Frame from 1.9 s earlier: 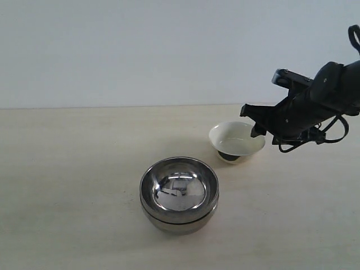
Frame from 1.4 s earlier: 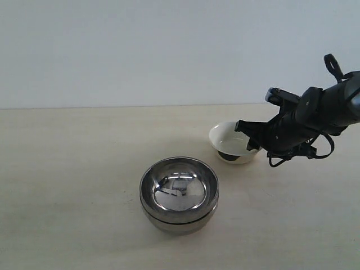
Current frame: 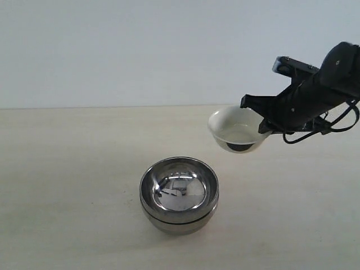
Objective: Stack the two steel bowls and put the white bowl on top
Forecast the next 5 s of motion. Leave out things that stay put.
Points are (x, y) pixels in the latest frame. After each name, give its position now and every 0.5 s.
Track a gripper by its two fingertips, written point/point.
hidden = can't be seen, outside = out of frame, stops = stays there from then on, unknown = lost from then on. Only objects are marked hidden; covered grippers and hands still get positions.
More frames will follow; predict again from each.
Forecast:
white ceramic bowl: (239, 129) (255, 118) (226, 132) (173, 170) (170, 181) (172, 169) (189, 165) (189, 176) (186, 175) (164, 174) (159, 169)
steel bowl: (179, 191) (179, 191) (179, 191) (179, 191) (179, 191) (179, 191) (179, 191) (180, 187) (177, 187) (173, 189) (172, 190)
steel bowl: (179, 200) (179, 200) (179, 200) (179, 200) (179, 200) (179, 200) (179, 200) (179, 197) (176, 197) (173, 199) (172, 200)
robot's right gripper: (261, 130)/(262, 130) (281, 117)/(281, 117) (251, 128)/(251, 129) (199, 164)/(199, 164) (195, 174)/(196, 174) (196, 165)/(196, 165) (213, 162)/(214, 162) (214, 175)/(214, 176) (211, 176)/(212, 176) (196, 173)/(196, 173) (184, 167)/(184, 167)

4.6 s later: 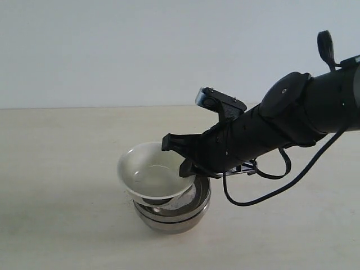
white ceramic bowl: (157, 174) (162, 169) (173, 170) (174, 177) (175, 185) (174, 188) (172, 188) (170, 188) stops
robot's right gripper: (183, 172)/(183, 172) (184, 166)/(184, 166) (197, 169)/(197, 169) (186, 170)/(210, 176) (189, 175)/(206, 178) (202, 166)/(209, 167) (206, 184)/(206, 184) (205, 183)/(205, 183) (209, 147)/(209, 147) (270, 109)/(270, 109) (335, 127)/(335, 127)

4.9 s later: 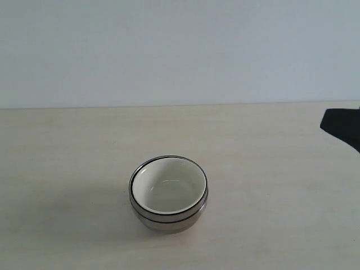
robot's right gripper: (328, 119)/(328, 119) (339, 124)/(339, 124) outside outside outside outside outside outside stops

